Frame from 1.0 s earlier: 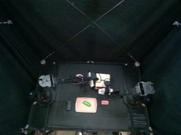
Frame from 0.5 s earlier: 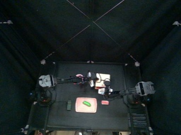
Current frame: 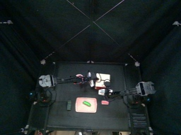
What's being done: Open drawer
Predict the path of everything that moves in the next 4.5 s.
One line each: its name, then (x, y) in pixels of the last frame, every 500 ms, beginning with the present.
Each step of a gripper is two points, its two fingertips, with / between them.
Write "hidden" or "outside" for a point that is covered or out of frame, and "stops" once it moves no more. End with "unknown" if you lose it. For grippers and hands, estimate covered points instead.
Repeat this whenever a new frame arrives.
wooden drawer with red front: (102, 85) (102, 86) (102, 88) (102, 89) (102, 90) (102, 90) (102, 91) stops
right gripper: (102, 90)/(103, 90) (101, 93)/(103, 93) (101, 95)/(103, 95) (101, 95)/(103, 95) (101, 96)/(103, 96) (101, 97)/(103, 97) (101, 97)/(102, 97) stops

